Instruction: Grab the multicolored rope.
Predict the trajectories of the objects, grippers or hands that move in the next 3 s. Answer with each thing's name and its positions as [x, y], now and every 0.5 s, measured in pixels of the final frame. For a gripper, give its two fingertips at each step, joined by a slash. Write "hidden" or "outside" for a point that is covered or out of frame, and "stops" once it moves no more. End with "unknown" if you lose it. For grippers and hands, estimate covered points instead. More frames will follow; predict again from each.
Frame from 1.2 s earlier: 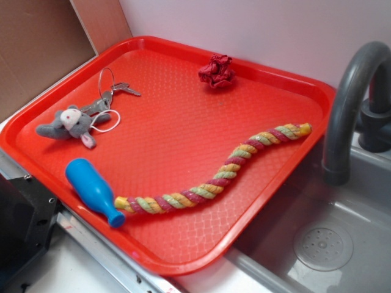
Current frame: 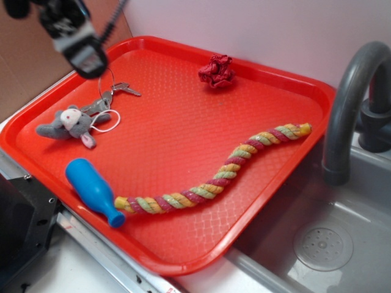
multicolored rope: [223, 177] [223, 177] [223, 177] [223, 177] [224, 180] [208, 158] [154, 91]
robot's right gripper: [98, 36]/[111, 71] [163, 115]/[180, 157] [179, 165]/[192, 210] [186, 194]/[196, 241] [188, 202]/[195, 235] [181, 197]/[186, 215] [125, 91]/[135, 102]

